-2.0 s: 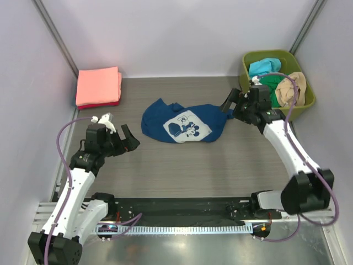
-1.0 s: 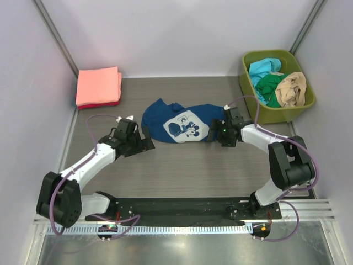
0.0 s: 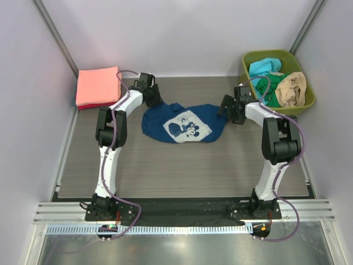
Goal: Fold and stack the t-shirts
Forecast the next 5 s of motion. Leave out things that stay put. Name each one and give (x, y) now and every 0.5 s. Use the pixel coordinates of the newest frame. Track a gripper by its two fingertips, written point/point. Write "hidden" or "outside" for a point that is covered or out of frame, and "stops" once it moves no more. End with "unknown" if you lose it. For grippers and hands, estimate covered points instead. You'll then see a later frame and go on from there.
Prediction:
dark blue t-shirt with cartoon print: (185, 122) (183, 120) (190, 96) (185, 129) (185, 129) (185, 129) (185, 131) (184, 132) (182, 132) (176, 131) (175, 131)
robot's left gripper: (157, 105)/(163, 103) (151, 92)/(151, 92) (118, 111)/(120, 111) (121, 149)/(130, 143) (169, 114)/(175, 112) (184, 114)/(191, 113) (178, 118)/(185, 118) (180, 119)/(181, 119) (178, 112)/(178, 112) (167, 118)/(169, 118) (168, 126)/(168, 126)
robot's right gripper: (218, 115)/(232, 122) (219, 103)/(219, 103) (232, 105)/(245, 111) (230, 130)/(247, 139) (227, 134)/(244, 142) (224, 135)/(240, 142) stops

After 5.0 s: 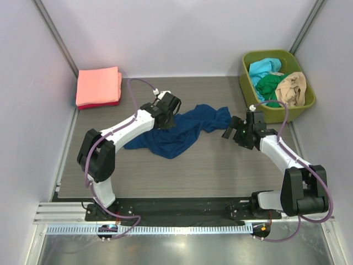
dark blue t-shirt with cartoon print: (175, 131) (175, 131) (175, 131) (175, 131) (165, 127) (164, 134) (164, 134) (164, 134) (168, 132) (168, 143) (168, 145)
robot's left gripper: (168, 126)/(169, 126) (154, 128)/(166, 127) (159, 134)/(167, 134) (164, 133)/(164, 133) (118, 113)/(118, 113) (113, 148)/(113, 148) (112, 148)/(112, 148) (112, 148)/(112, 148) (102, 137)/(102, 137) (101, 148)/(101, 148) (103, 149)/(103, 149)
robot's right gripper: (223, 136)/(239, 144) (223, 138)/(239, 145) (223, 138)/(239, 146) (223, 139)/(239, 146) (223, 136)/(238, 144) (209, 129)/(223, 137) (210, 123)/(215, 126) (213, 127)/(213, 127) (226, 110)/(226, 110) (225, 146)/(239, 152) (216, 157)/(226, 162)

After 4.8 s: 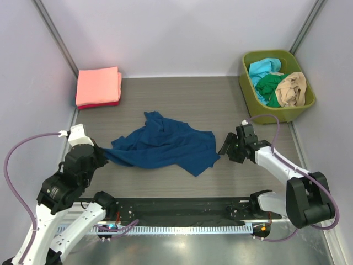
dark blue t-shirt with cartoon print: (168, 145) (168, 145) (168, 145) (157, 133) (185, 152) (183, 154) (179, 156) (175, 157) stops
robot's left gripper: (103, 149)/(103, 149) (103, 149)/(103, 149) (103, 148)/(103, 148) (74, 128)/(74, 128) (48, 110)/(48, 110) (105, 102)/(106, 102) (105, 115)/(117, 110) (113, 148)/(123, 142) (115, 144)/(125, 139) stops
robot's right gripper: (219, 153)/(229, 158) (215, 155)/(220, 158) (220, 156)/(220, 156) (263, 106)/(263, 106) (333, 102)/(333, 102) (228, 66)/(228, 66) (216, 99)/(232, 103) (199, 103)/(208, 106) (196, 107)/(203, 110) (196, 108)/(204, 110) (199, 111)/(200, 111)

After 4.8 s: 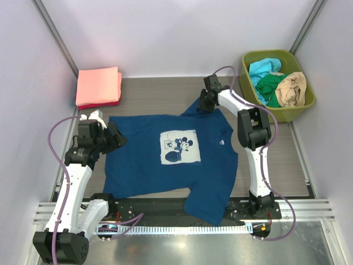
dark blue t-shirt with cartoon print: (175, 157) (175, 156) (175, 156) (175, 156) (177, 151) (182, 135) (184, 131) stops
robot's left gripper: (116, 144)/(126, 139) (116, 144)/(126, 139) (114, 145)/(124, 139) (119, 140)/(127, 134) (128, 133)/(135, 128) (143, 105)/(150, 101) (134, 102)/(143, 97) (112, 155)/(120, 146) (113, 163)/(118, 154) (116, 159)/(117, 158) (116, 158)/(116, 158)
robot's right gripper: (197, 111)/(203, 112) (189, 103)/(189, 103) (177, 104)/(188, 109) (194, 107)/(207, 111) (207, 109)/(219, 114) (216, 87)/(227, 94) (213, 87)/(225, 94) (219, 126)/(235, 131) (222, 154)/(236, 161) (217, 177)/(232, 183) (219, 189)/(225, 191)

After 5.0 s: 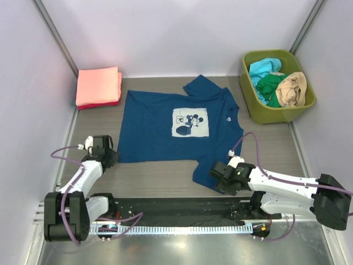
dark blue t-shirt with cartoon print: (184, 131) (183, 126) (182, 122) (181, 117) (181, 115) (181, 115) (181, 115) (181, 115) (180, 113) (180, 124) (181, 137)
robot's left gripper: (116, 158)/(116, 158) (114, 152)/(115, 152) (112, 140)/(112, 140) (114, 123)/(115, 123) (119, 107)/(123, 103) (116, 136)/(123, 128) (119, 141)/(125, 132) (123, 133)/(123, 133) (115, 107)/(115, 107) (119, 159)/(119, 159) (111, 163)/(116, 151)
robot's right gripper: (218, 189)/(225, 192) (222, 180)/(222, 180) (228, 133)/(228, 133) (230, 107)/(230, 107) (220, 88)/(234, 93) (226, 122)/(240, 128) (228, 135)/(240, 141) (233, 138)/(235, 139) (236, 104)/(236, 104) (239, 157)/(240, 157) (236, 150)/(246, 159)

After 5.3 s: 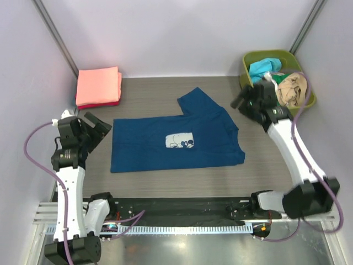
dark blue t-shirt with cartoon print: (181, 139) (181, 139) (181, 139) (181, 139) (181, 140) (181, 139) (180, 140) (180, 140) (178, 141) (178, 147) (178, 150)
robot's left gripper: (99, 139)/(110, 126) (99, 148)/(114, 138) (101, 147)/(116, 138) (101, 147)/(116, 138) (105, 139)/(117, 131) (110, 127)/(118, 121) (114, 121)/(119, 118) (117, 120)/(117, 120) (112, 117)/(112, 117) (113, 129)/(113, 129) (103, 141)/(110, 134)
robot's right gripper: (231, 104)/(243, 111) (198, 86)/(214, 87) (191, 85)/(205, 85) (197, 89)/(197, 89) (198, 93)/(198, 93) (198, 88)/(198, 88) (199, 101)/(199, 101) (201, 100)/(201, 100) (211, 101)/(211, 101) (229, 118)/(229, 118) (237, 141)/(246, 145)

